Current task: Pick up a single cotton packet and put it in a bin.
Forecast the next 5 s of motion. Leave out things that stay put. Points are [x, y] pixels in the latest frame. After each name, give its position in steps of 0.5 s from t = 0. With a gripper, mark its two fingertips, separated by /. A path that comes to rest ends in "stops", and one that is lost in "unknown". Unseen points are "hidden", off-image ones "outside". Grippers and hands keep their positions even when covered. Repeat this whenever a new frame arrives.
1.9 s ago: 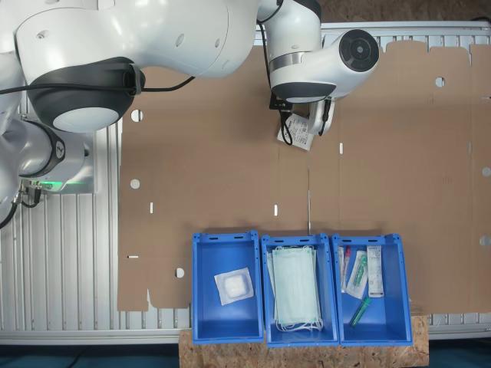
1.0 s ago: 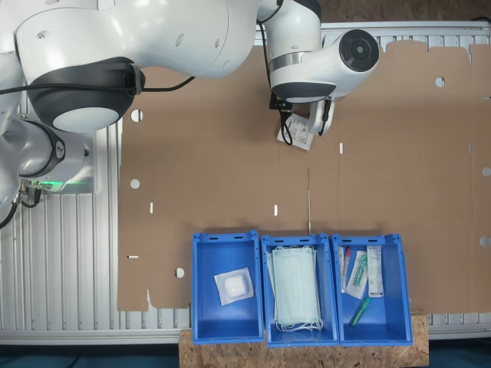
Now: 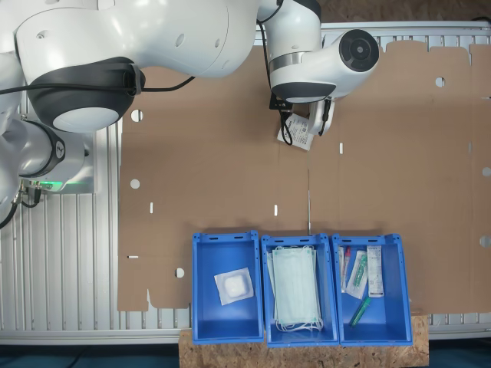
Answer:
gripper: [317, 85]/[311, 117] [317, 85]/[311, 117] [317, 85]/[311, 117] [317, 85]/[311, 117] [317, 85]/[311, 117] [324, 79]/[319, 112] [333, 68]/[327, 104] [333, 66]/[327, 102] [333, 66]/[325, 103] [331, 70]/[318, 104] [317, 78]/[303, 111]

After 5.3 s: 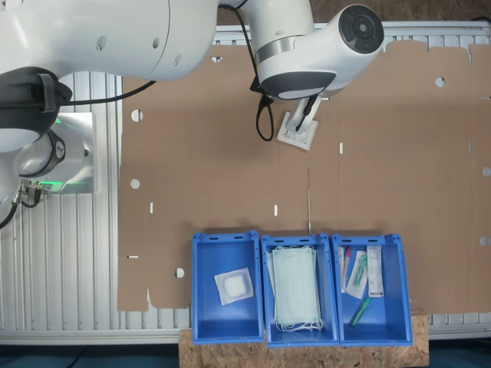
gripper: [309, 85]/[294, 117] [307, 99]/[291, 130] [299, 113]/[284, 143] [301, 110]/[287, 140] [298, 111]/[285, 141] [299, 121]/[287, 150] [300, 126]/[288, 155] [301, 125]/[289, 155] stops

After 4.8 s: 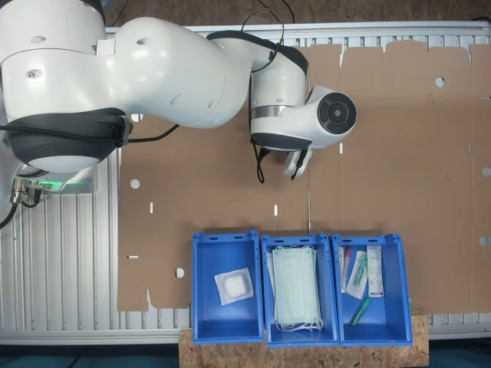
gripper: [303, 126]/[292, 155] [303, 127]/[292, 157] [303, 128]/[292, 157] [303, 128]/[292, 157] [303, 128]/[292, 157] [300, 137]/[296, 147] [300, 140]/[298, 145] [300, 140]/[298, 145] [300, 140]/[298, 145] [307, 133]/[305, 138] [294, 130]/[293, 136]

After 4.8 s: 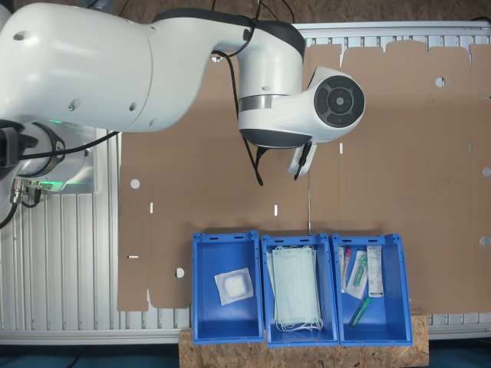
gripper: [304, 128]/[302, 134] [278, 151]/[277, 157] [263, 214]/[261, 220] [239, 266]/[237, 272] [229, 279]/[227, 286] [228, 280]/[227, 287] [227, 279]/[225, 286] [226, 278]/[225, 285] [226, 278]/[225, 285] [227, 270]/[224, 293] [229, 262]/[223, 303]

